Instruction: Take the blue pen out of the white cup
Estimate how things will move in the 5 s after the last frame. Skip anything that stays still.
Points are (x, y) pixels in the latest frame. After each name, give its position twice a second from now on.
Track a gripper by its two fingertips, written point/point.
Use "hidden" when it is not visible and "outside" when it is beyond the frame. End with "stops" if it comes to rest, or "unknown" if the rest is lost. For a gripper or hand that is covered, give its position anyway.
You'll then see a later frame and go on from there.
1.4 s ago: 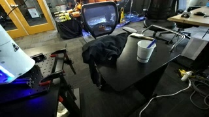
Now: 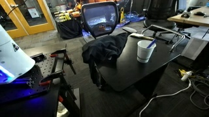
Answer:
gripper: outside (146, 9)/(130, 7) (144, 22)/(131, 18) (144, 22)/(131, 18) (144, 29)/(132, 24) (145, 35)/(139, 32) (149, 41)/(143, 37) (151, 45)/(145, 41) (150, 48)/(144, 44) (151, 50)/(145, 47) (153, 50)/(150, 49)

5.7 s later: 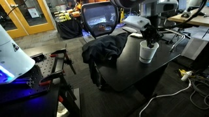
blue pen: (148, 50) (147, 43) (147, 32) (144, 26) (135, 30) (128, 37) (126, 42) (127, 49) (129, 56) (131, 62) (133, 66)
gripper: (152, 47)/(150, 46) (153, 38)/(151, 37) (154, 24)/(151, 24) (151, 18)/(149, 18) (142, 24)/(141, 23) (137, 32)/(136, 31) (133, 40)/(133, 38) (134, 50)/(134, 48) (134, 58)/(134, 56) (136, 65)/(135, 63) (137, 68)/(136, 66)

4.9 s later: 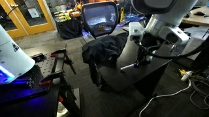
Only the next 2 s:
blue pen: (133, 66) (134, 68) (135, 71) stops
gripper: (136, 68)/(136, 66) (138, 71)/(138, 68) (145, 71)/(143, 63) (145, 61)/(142, 50) (138, 48)/(135, 38)

